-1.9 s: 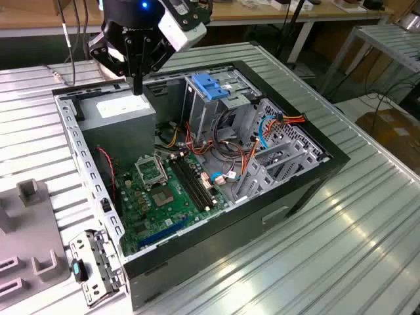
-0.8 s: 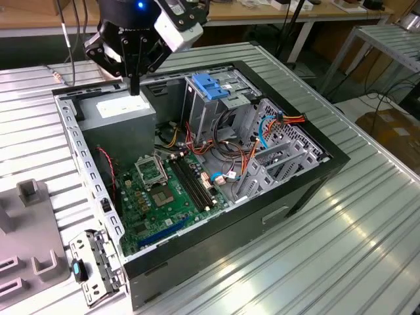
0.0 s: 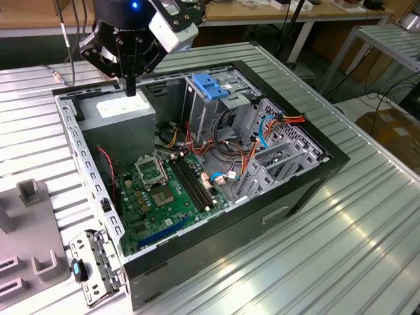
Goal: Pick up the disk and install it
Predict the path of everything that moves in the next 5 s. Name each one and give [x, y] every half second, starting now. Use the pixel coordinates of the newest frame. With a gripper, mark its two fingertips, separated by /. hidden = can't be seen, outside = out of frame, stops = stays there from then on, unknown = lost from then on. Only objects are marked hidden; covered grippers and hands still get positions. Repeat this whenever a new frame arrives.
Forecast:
gripper: [132, 96]/[132, 96] [129, 97]/[128, 97] [125, 98]/[125, 98] [122, 99]/[121, 99] [119, 100]/[118, 100] [115, 101]/[115, 101] [112, 101]/[111, 101] [107, 102]/[107, 102] [102, 104]/[101, 104] [98, 105]/[98, 105] [95, 106]/[94, 106]

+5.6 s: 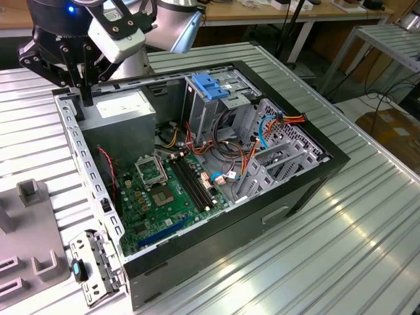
gripper: [91, 107]/[90, 107] [87, 108]/[87, 108] [83, 109]/[83, 109] [79, 110]/[79, 110] [73, 111]/[73, 111] [70, 112]/[69, 112] [66, 113]/[65, 113] [61, 114]/[60, 114] [56, 115]/[56, 115] [51, 116]/[51, 117] [46, 118]/[45, 118]

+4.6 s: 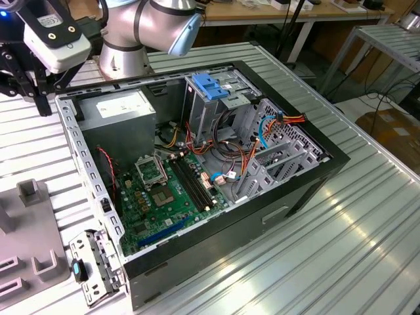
gripper: [50, 117]/[50, 117] [45, 118]/[45, 118] [41, 119]/[40, 119] [37, 120]/[36, 120] [33, 121]/[32, 121] [28, 122]/[28, 122] [24, 123]/[23, 124] [19, 125]/[19, 125] [14, 126]/[14, 126] [8, 127]/[8, 128] [2, 129]/[1, 129]

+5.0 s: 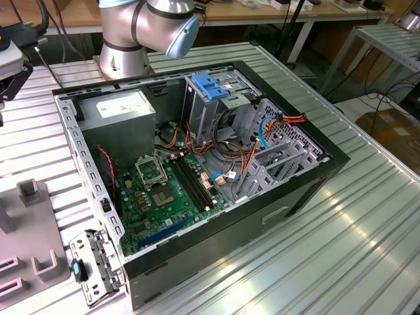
gripper: [2, 129]/[1, 129] outside outside outside outside outside outside outside outside outside outside

